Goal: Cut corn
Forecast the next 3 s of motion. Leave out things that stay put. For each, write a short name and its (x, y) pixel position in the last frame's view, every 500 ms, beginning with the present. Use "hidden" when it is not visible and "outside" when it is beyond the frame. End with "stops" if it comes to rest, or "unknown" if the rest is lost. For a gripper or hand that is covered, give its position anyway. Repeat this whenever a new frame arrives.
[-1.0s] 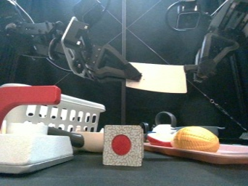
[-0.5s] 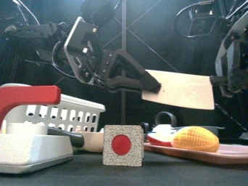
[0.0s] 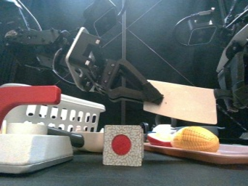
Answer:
toy cleaver with black handle: (186, 101) (188, 105) (190, 110) (191, 114) (192, 118) (193, 121) (193, 126)
yellow toy corn: (195, 139) (195, 139) (196, 139) (197, 139) (198, 139) (198, 139) (209, 139)
robot's left gripper: (139, 83) (140, 86) (140, 92) (140, 100) (139, 110) (139, 113) (136, 120)
robot's right gripper: (236, 91) (241, 98) (242, 101) (245, 103) (247, 110) outside outside

